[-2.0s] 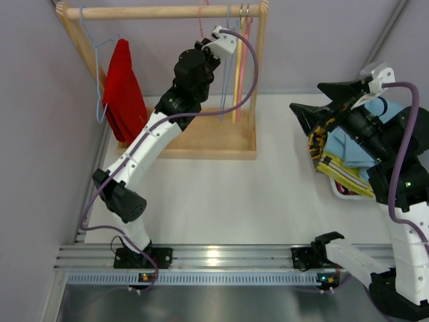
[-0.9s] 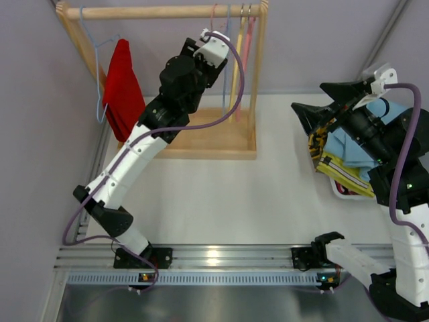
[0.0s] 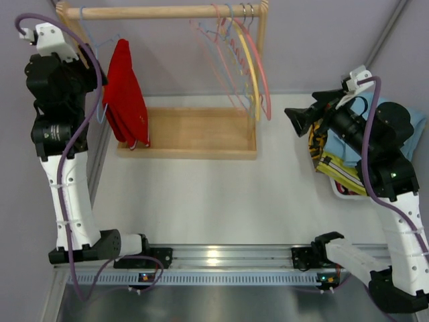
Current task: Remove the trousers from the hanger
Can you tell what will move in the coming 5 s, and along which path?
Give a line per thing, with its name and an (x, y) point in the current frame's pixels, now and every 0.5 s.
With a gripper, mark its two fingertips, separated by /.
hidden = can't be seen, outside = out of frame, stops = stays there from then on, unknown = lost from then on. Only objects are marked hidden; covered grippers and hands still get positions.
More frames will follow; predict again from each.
red trousers: (125, 98) (125, 98) (125, 98) (126, 98) (130, 96) (133, 96) (136, 88) (138, 85) (141, 103) (144, 120) (145, 137)
blue wire hanger: (105, 67) (105, 67) (105, 67) (105, 67) (108, 66) (111, 65) (113, 61) (114, 62) (117, 79) (120, 96) (122, 111)
yellow plastic hanger: (245, 64) (248, 61) (250, 59) (251, 59) (250, 61) (249, 63) (248, 64) (245, 65) (240, 65) (235, 64) (231, 63)
pink plastic hanger: (254, 63) (256, 61) (257, 59) (257, 60) (256, 62) (255, 63) (255, 64) (253, 64) (247, 64) (240, 64) (237, 63)
robot's left gripper: (68, 69)/(96, 63) (73, 71)/(92, 66) (86, 62)/(100, 58) (94, 57)/(104, 55) (104, 50)/(105, 50) (110, 48)/(110, 48) (113, 40)/(113, 40) (114, 46)/(115, 45) (126, 85)/(127, 85) (124, 80)/(124, 80) (124, 93)/(124, 92)
robot's right gripper: (286, 108)/(312, 94) (287, 111)/(312, 97) (286, 112)/(312, 98) (285, 115)/(310, 101) (285, 115)/(310, 101) (285, 115)/(311, 101) (285, 115)/(311, 101) (285, 115)/(311, 101) (282, 121)/(306, 104) (239, 125)/(259, 105) (161, 170)/(177, 143)

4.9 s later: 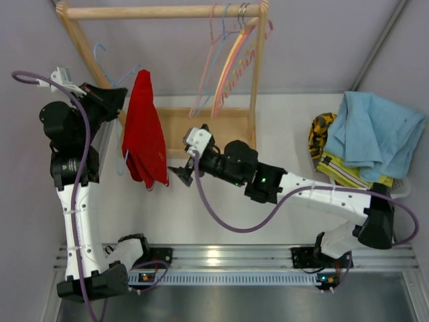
red trousers: (145, 135) (144, 144) (142, 152) (140, 151) (138, 149) (137, 146) (141, 146) (150, 141) (162, 126) (195, 141) (238, 166)
blue wire hanger: (122, 110) (121, 117) (119, 124) (118, 123) (117, 123) (116, 122) (119, 121) (126, 127) (136, 145) (139, 152) (139, 153)
robot's left gripper: (124, 88)/(124, 88) (121, 105)/(121, 104) (119, 105)/(120, 105) (118, 104)/(118, 103) (118, 104)/(118, 104) (118, 104)/(118, 104) (121, 103)/(121, 103) (130, 109)/(130, 109) (141, 132)/(141, 132) (141, 139)/(141, 139) (140, 139)/(141, 139)
robot's right gripper: (169, 165)/(184, 138) (146, 170)/(163, 144) (128, 180)/(144, 157) (135, 167)/(145, 155) (131, 164)/(142, 152) (133, 156)/(141, 148) (138, 148)/(138, 148) (150, 127)/(150, 127) (162, 107)/(162, 107) (196, 104)/(196, 103) (248, 166)/(248, 165)

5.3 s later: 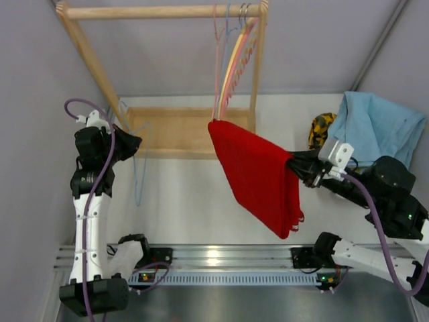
red trousers: (259, 175) (343, 134) (367, 138) (378, 141) (387, 141) (381, 143) (378, 143) (378, 142) stops
blue wire hanger: (139, 153) (139, 151) (137, 149) (135, 147) (133, 143) (136, 131) (151, 103) (167, 78) (183, 60) (199, 58) (208, 59)
robot's left gripper: (140, 140)/(140, 139) (141, 138)/(142, 137) (141, 135)/(141, 135) (139, 134)/(139, 134) (137, 125)/(138, 125) (140, 114)/(140, 114) (158, 91)/(158, 91) (174, 58)/(174, 58) (188, 42)/(188, 42) (207, 49)/(208, 49) (217, 49)/(217, 49)
robot's right gripper: (277, 153)/(277, 153) (374, 127)/(374, 127) outside (410, 132)/(411, 132) (408, 101)/(408, 101) (376, 100)/(380, 100) (364, 96)/(398, 92) (363, 99)/(400, 97) (362, 96)/(402, 94) (355, 103)/(393, 101) (353, 106)/(390, 105)

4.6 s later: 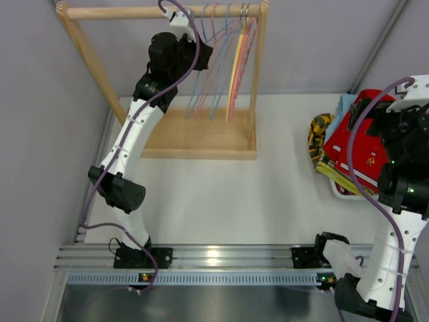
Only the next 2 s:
blue wire hanger: (204, 59) (210, 59) (214, 63) stops
robot's left gripper: (211, 49)/(212, 49) (215, 49)/(217, 49) (197, 51)/(214, 55) (172, 79)/(197, 85) (145, 127)/(170, 131)
robot's right gripper: (354, 104)/(391, 103) (353, 106)/(390, 105) (352, 109)/(388, 107) (337, 115)/(369, 112) (305, 138)/(329, 135)

